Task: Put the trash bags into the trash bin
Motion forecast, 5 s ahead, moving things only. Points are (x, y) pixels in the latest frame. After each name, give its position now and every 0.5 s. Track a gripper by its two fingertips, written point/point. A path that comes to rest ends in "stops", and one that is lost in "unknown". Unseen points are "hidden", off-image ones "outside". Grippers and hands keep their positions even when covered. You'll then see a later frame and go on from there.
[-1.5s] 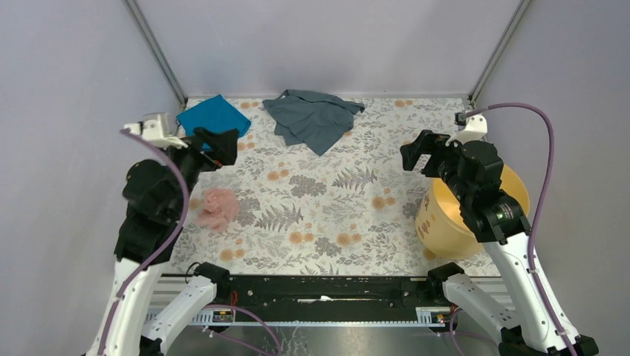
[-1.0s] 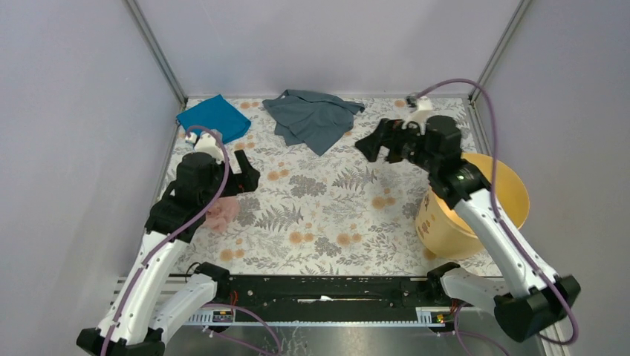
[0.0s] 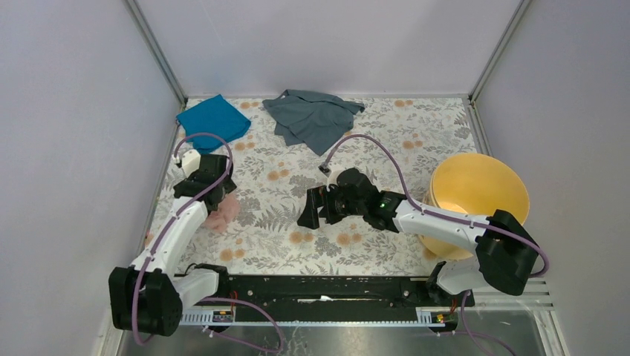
pink plastic trash bag: (219, 209) (251, 186) (284, 163) (298, 173) (302, 173) (324, 159) (322, 163) (318, 181) (311, 184) (295, 189) (299, 195)
robot's left gripper: (199, 204)/(223, 188) (234, 190)/(236, 189) (284, 153)/(284, 153) (297, 167)/(297, 167) (293, 167)/(301, 171) (295, 170)/(303, 174) (300, 177)/(300, 177) (278, 162)/(278, 162) (280, 163)/(280, 163) (285, 166)/(285, 166) (289, 172)/(289, 172)
robot's right gripper: (298, 222)/(318, 215) (302, 222)/(323, 215) (312, 214)/(334, 206) (312, 190)/(326, 183) (315, 178)/(315, 178) (337, 167)/(337, 167) (334, 173)/(334, 173) (353, 204)/(355, 203) (349, 200)/(371, 191) (330, 183)/(351, 172) (320, 197)/(332, 179)

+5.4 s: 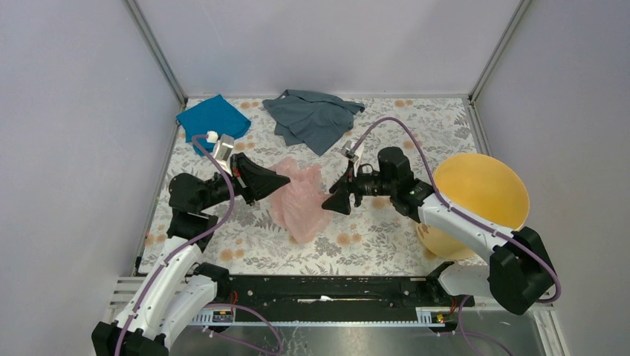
pink plastic trash bag: (300, 201) (301, 202) (329, 192) (334, 197) (326, 206) (320, 211) (320, 211) (322, 211) (317, 214) (317, 199) (303, 190)
robot's left gripper: (290, 177)/(290, 177) (290, 177)/(290, 177) (282, 168)/(294, 174) (287, 192)/(298, 190) (308, 212)/(311, 208) (292, 212)/(305, 205) (304, 203)/(325, 202) (319, 206)/(333, 208) (317, 210)/(317, 210) (297, 199)/(297, 199) (248, 182)/(248, 182)
robot's right gripper: (322, 206)/(329, 191) (327, 197)/(327, 197) (355, 174)/(355, 174) (344, 180)/(344, 180) (306, 209)/(306, 209) (302, 216)/(314, 212) (322, 203)/(341, 195) (354, 200)/(377, 193) (325, 219)/(344, 212) (339, 206)/(339, 206) (344, 190)/(344, 190)

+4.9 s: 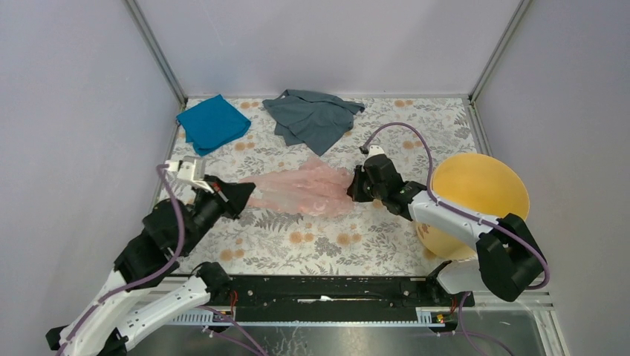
pink plastic trash bag: (303, 190) (299, 193) (295, 191) (294, 184) (296, 185) (300, 198) (301, 205) (300, 207) stops
robot's left gripper: (255, 183)/(255, 183) (240, 178)/(240, 178) (281, 169)/(281, 169) (244, 119)/(244, 119) (348, 194)/(353, 197) (310, 174)/(337, 186) (261, 168)/(288, 163) (276, 182)/(286, 179) (283, 187)/(286, 186) (285, 197)/(305, 198) (251, 185)/(269, 176)
robot's right gripper: (349, 191)/(349, 191) (342, 195)/(342, 195) (330, 184)/(345, 180) (344, 193)/(364, 188) (357, 196)/(379, 191) (356, 203)/(380, 197) (333, 223)/(357, 215) (338, 229)/(362, 235) (345, 233)/(361, 241) (360, 218)/(360, 218) (362, 217)/(362, 217)

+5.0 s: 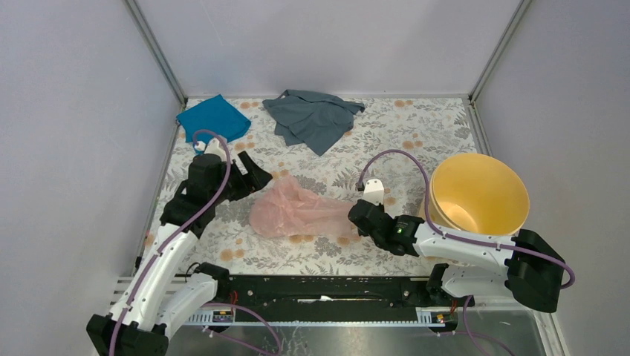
pink plastic trash bag: (299, 211) (302, 211) (301, 208) (307, 112) (308, 122) (310, 170) (313, 184) stops
robot's left gripper: (252, 184)/(271, 176) (266, 207)/(276, 196) (277, 191)/(277, 191) (274, 101)/(274, 101) (262, 179)/(262, 179) (242, 117)/(257, 118) (266, 186)/(287, 180) (271, 170)/(288, 167) (274, 173)/(293, 173) (274, 166)/(290, 169) (268, 160)/(289, 163)
robot's right gripper: (362, 218)/(362, 218) (361, 218)/(361, 218) (361, 218)/(361, 218) (355, 144)/(355, 144) (347, 180)/(347, 180) (351, 144)/(351, 144) (365, 211)/(365, 211) stops

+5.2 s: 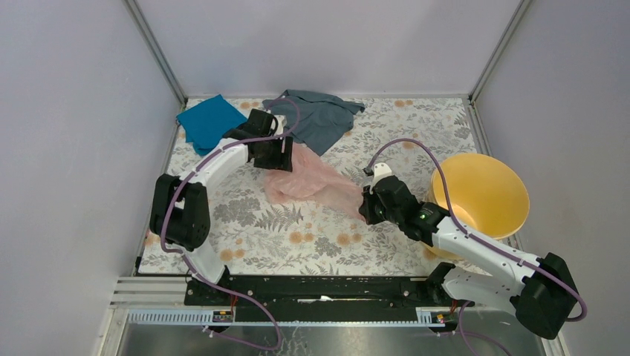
pink plastic trash bag: (310, 180) (309, 179) (300, 165) (291, 75) (301, 92) (287, 92) (303, 167) (312, 181) (275, 158) (256, 180) (255, 182)
robot's left gripper: (274, 168)/(291, 169) (280, 173)/(280, 173) (277, 137)/(277, 137) (266, 132)/(266, 132) (256, 71)/(256, 71) (270, 205)/(270, 205) (223, 105)/(223, 105) (261, 181)/(261, 181) (239, 131)/(239, 131) (240, 146)/(240, 146) (244, 147)/(244, 147)
robot's right gripper: (360, 210)/(360, 210) (362, 209)/(362, 209) (348, 161)/(348, 161) (349, 150)/(349, 150) (365, 98)/(365, 98) (353, 212)/(353, 212) (379, 119)/(379, 119) (348, 190)/(348, 190) (348, 171)/(348, 171) (353, 177)/(380, 170) (430, 167)/(465, 172)

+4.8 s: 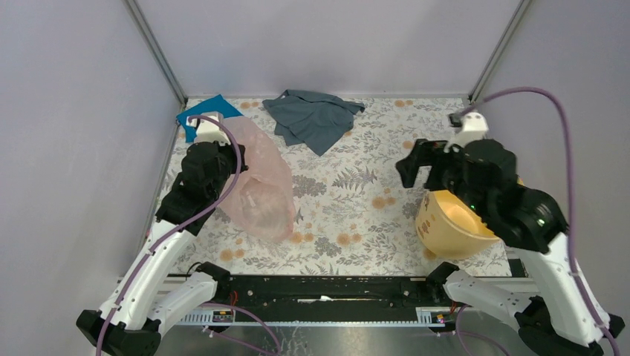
pink plastic trash bag: (255, 182) (256, 182) (257, 182) (258, 183) (258, 183) (259, 183) (258, 183) (258, 183) (258, 183) (261, 185) (269, 187)
yellow trash bin: (472, 206) (472, 206) (472, 206) (460, 204) (424, 188) (399, 177) stops
robot's left gripper: (243, 146)/(243, 146) (246, 148)/(246, 148) (248, 148)/(248, 148) (249, 148)/(249, 148) (251, 149)/(251, 149) (250, 149)/(250, 149) (249, 149)/(249, 149) (246, 149)/(246, 149) (245, 149)/(245, 149) (263, 162)/(263, 162) (291, 179)/(291, 179)
robot's right gripper: (398, 163)/(431, 161) (443, 183)/(480, 194) (415, 187)/(439, 189) (413, 191)/(418, 191) (378, 177)/(380, 177) (352, 180)/(355, 179) (348, 182)/(372, 175) (315, 173)/(343, 160) (286, 213)/(304, 203) (297, 211)/(297, 211) (299, 199)/(303, 197)

